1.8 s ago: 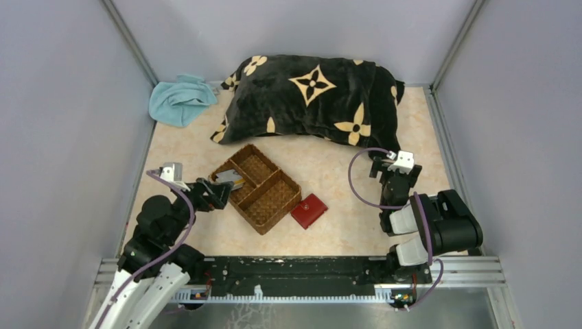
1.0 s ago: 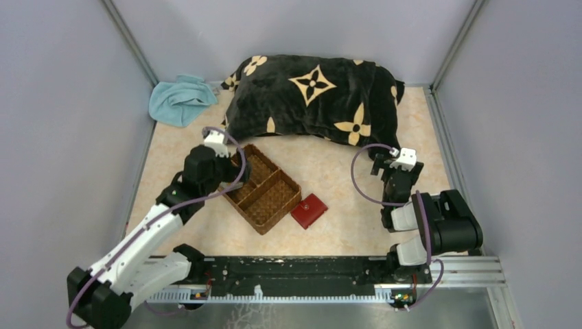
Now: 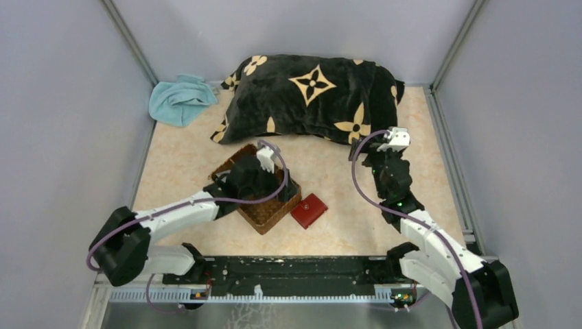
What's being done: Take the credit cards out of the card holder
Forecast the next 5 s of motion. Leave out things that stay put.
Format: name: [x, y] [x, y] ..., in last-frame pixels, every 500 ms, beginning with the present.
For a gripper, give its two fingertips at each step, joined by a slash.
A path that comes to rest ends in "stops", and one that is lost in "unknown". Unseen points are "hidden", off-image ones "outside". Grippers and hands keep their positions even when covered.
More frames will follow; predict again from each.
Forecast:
red card holder: [309, 211] [309, 211] [309, 211] [309, 211] [308, 210] [307, 209] [307, 209] [307, 209] [308, 209] [316, 206] [316, 198]
robot's left gripper: [277, 180]/[297, 188] [283, 178]/[303, 188] [273, 163]/[291, 170] [264, 196]/[281, 199] [257, 202]/[276, 204] [253, 206]/[272, 207] [253, 208]/[273, 208] [251, 208]/[271, 208] [250, 209]/[270, 209] [258, 210]/[277, 211] [273, 211]/[291, 214]
robot's right gripper: [355, 139]/[382, 140] [337, 164]/[344, 163] [303, 187]/[322, 178] [305, 205]/[316, 200] [303, 211]/[314, 205] [309, 205]/[309, 205] [307, 200]/[316, 197] [298, 204]/[304, 201] [311, 199]/[311, 199] [319, 193]/[319, 193] [321, 183]/[321, 183]

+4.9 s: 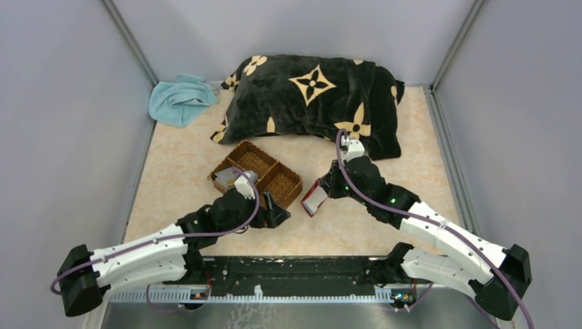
red card holder: [316, 197] [320, 200] [324, 204] [325, 205] [326, 206] [326, 206] [325, 207] [321, 204] stops
wicker divided basket: [256, 184] [249, 178] [242, 172] [238, 170] stops
stack of grey and yellow cards: [228, 178] [223, 172] [218, 167] [215, 163] stops
robot's left gripper: [270, 212]/[289, 214] [290, 222]/[310, 226] [276, 205]/[298, 205] [262, 200]/[284, 200] [289, 219]/[310, 226] [312, 228]/[314, 229] [314, 226]/[318, 228] [296, 208]/[302, 209] [294, 208]/[315, 212] [309, 232]/[313, 234] [313, 218]/[320, 219]
robot's right gripper: [321, 181]/[321, 181] [324, 191]/[324, 191] [329, 192]/[329, 192] [316, 191]/[332, 188] [327, 179]/[340, 178] [339, 193]/[339, 193] [342, 204]/[342, 204] [343, 206]/[343, 206] [333, 192]/[343, 192] [332, 186]/[332, 186] [333, 196]/[333, 196]

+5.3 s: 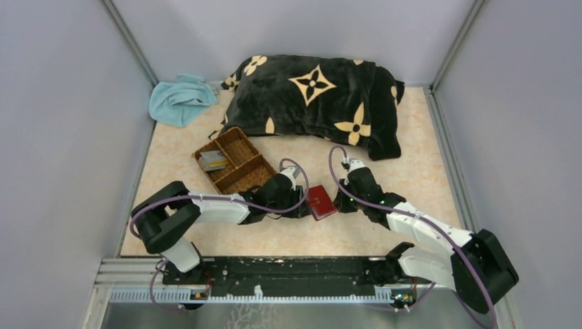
red card holder: [320, 203] [318, 204] hidden hidden [312, 198] [319, 193] [323, 193] [327, 193] stops
robot's left gripper: [303, 211]/[311, 212] [289, 212]/[304, 214] [267, 204]/[281, 205] [266, 208]/[280, 208] [267, 209]/[282, 209] [268, 210]/[284, 210] [292, 203]/[308, 204] [311, 183]/[326, 185] [324, 184]/[336, 187] [334, 187]/[346, 189] [335, 193]/[351, 195]
robot's right gripper: [333, 203]/[333, 203] [311, 205]/[325, 199] [312, 211]/[324, 205] [324, 206]/[324, 206] [321, 192]/[321, 192] [333, 196]/[333, 196] [346, 197]/[346, 197] [349, 201]/[349, 201] [351, 199]/[351, 199] [349, 191]/[361, 194] [355, 190]/[355, 190]

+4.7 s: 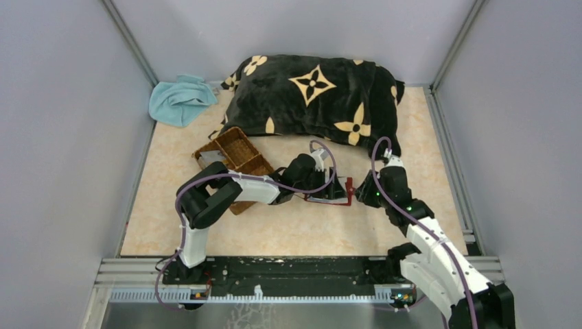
red card holder: [329, 191] [330, 192] [330, 193] [331, 194] [334, 194] [337, 194] [338, 194] stops
robot's left gripper: [333, 192]/[347, 195] [335, 194]/[351, 196] [336, 200]/[351, 204] [321, 184]/[339, 192] [313, 188]/[331, 197] [317, 191]/[335, 200] [326, 194]/[341, 202] [320, 190]/[336, 197] [319, 195]/[336, 201] [329, 194]/[344, 200] [327, 193]/[343, 200]
robot's right gripper: [356, 191]/[360, 193] [350, 190]/[350, 190] [345, 194]/[345, 194] [345, 196]/[345, 196] [346, 196]/[346, 196] [346, 197]/[346, 197] stops

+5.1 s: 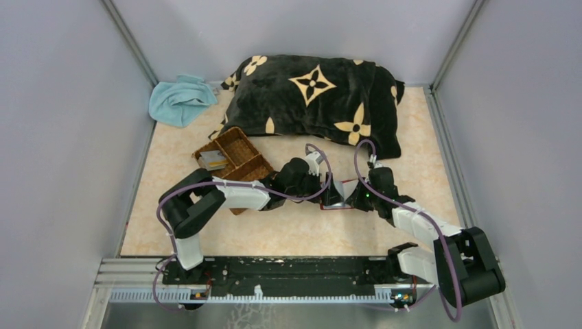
red card holder: [342, 195] [343, 194] [346, 196] [349, 198] stops
robot's left gripper: [326, 193]/[342, 199] [329, 194]/[345, 200] [334, 191]/[350, 195] [341, 198]/[355, 202] [348, 200]/[361, 204] [350, 205]/[363, 209] [346, 192]/[360, 200] [323, 194]/[342, 201] [327, 195]/[345, 202] [335, 196]/[353, 203] [334, 196]/[353, 204]
robot's right gripper: [346, 201]/[346, 201] [346, 201]/[346, 201] [346, 202]/[346, 202] [346, 204]/[346, 204] [358, 197]/[358, 197] [368, 182]/[368, 182] [360, 187]/[360, 187] [353, 197]/[353, 197] stops

